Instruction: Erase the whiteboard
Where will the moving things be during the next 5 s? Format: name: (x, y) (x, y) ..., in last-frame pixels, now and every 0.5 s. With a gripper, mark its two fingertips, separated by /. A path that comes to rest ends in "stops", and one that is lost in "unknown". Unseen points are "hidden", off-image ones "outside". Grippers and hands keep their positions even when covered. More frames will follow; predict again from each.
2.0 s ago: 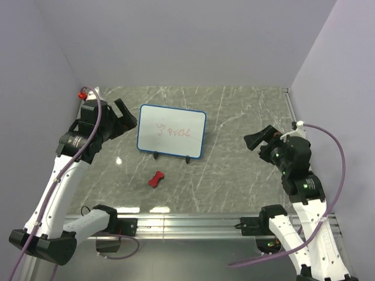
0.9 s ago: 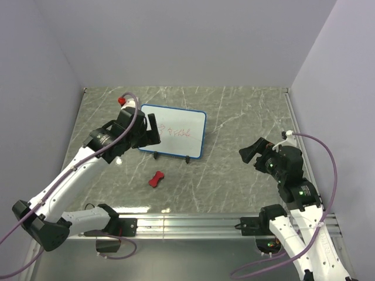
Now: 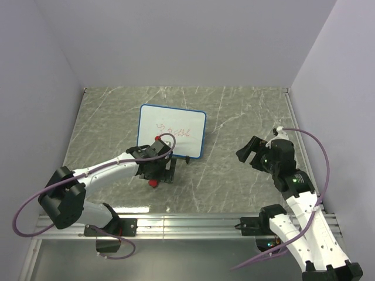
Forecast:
red bone-shaped eraser: (156, 179) (156, 179) (157, 180) (159, 159) (179, 138) (191, 137) (191, 138) hidden hidden hidden hidden
robot's left gripper: (151, 179)/(171, 182) (150, 174)/(167, 177) (156, 179)/(161, 180) (157, 162)/(161, 162) (178, 136)/(181, 136) (190, 136)/(193, 137) (189, 137)/(193, 138) (188, 136)/(192, 137) (189, 132)/(193, 132) (184, 129)/(188, 129) (192, 136)/(196, 136)
robot's right gripper: (237, 152)/(253, 159) (235, 153)/(251, 160) (235, 153)/(251, 159) (228, 147)/(244, 152) (209, 124)/(222, 129) (198, 119)/(209, 123) (192, 121)/(196, 121) (191, 121)/(192, 121) (197, 125)/(198, 125) (199, 127)/(201, 128) (200, 130)/(202, 130)

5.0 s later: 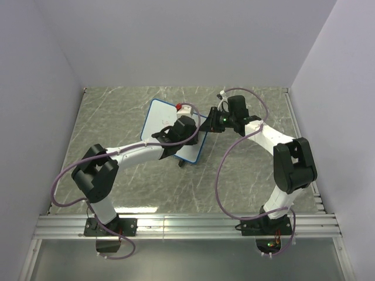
red bone-shaped eraser: hidden (189, 135) (189, 140) (183, 136) (183, 144) (177, 119) (173, 145) (166, 123) (169, 138) (159, 121) (167, 136)
robot's left gripper: (193, 136)/(196, 136) (186, 135)/(190, 135) (186, 139)/(189, 139) (178, 132)/(181, 132) (181, 144)/(184, 145) (176, 119)/(179, 119) (172, 145)/(175, 145) (163, 112)/(166, 111) (169, 142)/(172, 142) (155, 118)/(158, 117) (167, 140)/(170, 139)

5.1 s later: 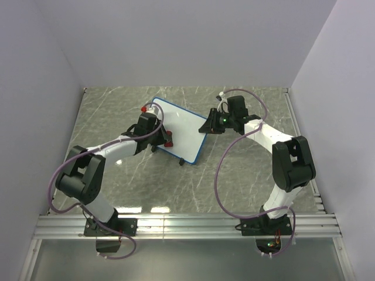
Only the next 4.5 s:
red bone-shaped eraser: (168, 139) (160, 113) (186, 136) (165, 124) (143, 124) (135, 154) (144, 162) stops
robot's left gripper: (167, 139)/(169, 138) (159, 114)/(162, 113) (186, 137)/(189, 136) (158, 123)/(161, 122) (144, 117)/(147, 117) (133, 154)/(136, 153) (127, 170)/(145, 160) (129, 175)/(147, 166) (128, 148)/(146, 139) (107, 114)/(129, 107)
robot's right gripper: (200, 131)/(203, 131) (201, 131)/(203, 132) (201, 132)/(203, 132) (201, 132)/(203, 132) (201, 132)/(203, 132) (203, 130)/(217, 132) (213, 127)/(228, 129) (222, 144)/(237, 146) (230, 146)/(246, 148) (233, 154)/(246, 157)

